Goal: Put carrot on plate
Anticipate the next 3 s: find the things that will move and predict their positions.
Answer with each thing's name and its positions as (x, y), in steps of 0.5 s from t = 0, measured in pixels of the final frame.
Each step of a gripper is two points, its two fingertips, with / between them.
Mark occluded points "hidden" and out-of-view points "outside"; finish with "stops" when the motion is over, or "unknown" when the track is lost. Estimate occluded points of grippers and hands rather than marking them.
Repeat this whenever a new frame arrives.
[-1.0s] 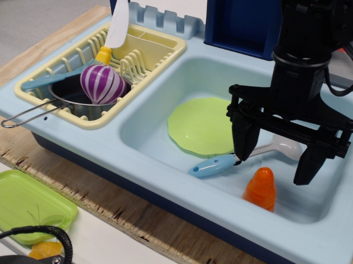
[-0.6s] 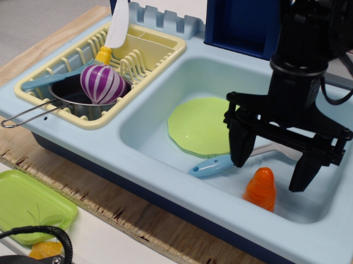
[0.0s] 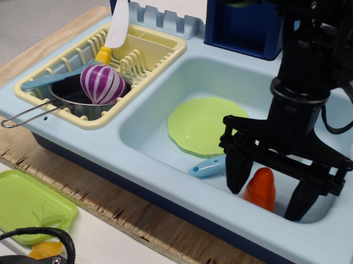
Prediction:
orange toy carrot: (260, 193) (263, 192) (269, 169) (255, 132) (232, 114) (226, 110) (220, 105)
black robot gripper: (234, 193)/(291, 219) (241, 200)/(276, 216) (246, 176)/(280, 191) (231, 139)/(264, 151) (208, 121)/(238, 131) (203, 116)/(231, 123) (199, 110)/(224, 116)

